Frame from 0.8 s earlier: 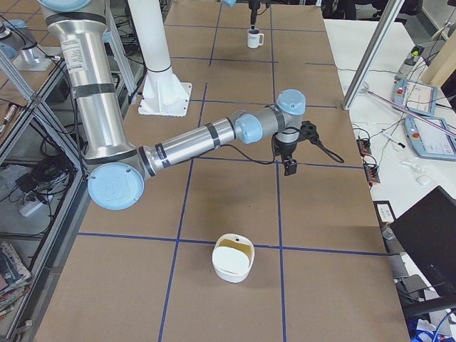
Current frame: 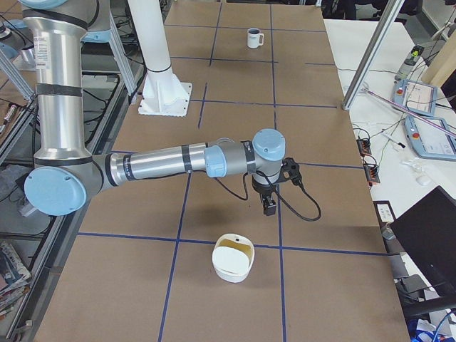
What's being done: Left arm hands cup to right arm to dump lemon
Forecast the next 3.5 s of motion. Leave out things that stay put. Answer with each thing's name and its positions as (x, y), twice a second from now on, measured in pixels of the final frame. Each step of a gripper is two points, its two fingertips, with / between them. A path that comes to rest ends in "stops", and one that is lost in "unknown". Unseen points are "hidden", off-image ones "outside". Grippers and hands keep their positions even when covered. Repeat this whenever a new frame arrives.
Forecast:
robot's left gripper: outside/(244, 1) outside stops
robot's right gripper: (258, 190)/(266, 212) (240, 211)/(244, 236) (230, 217)/(233, 243) (227, 219)/(229, 244) (232, 212)/(235, 237) stops

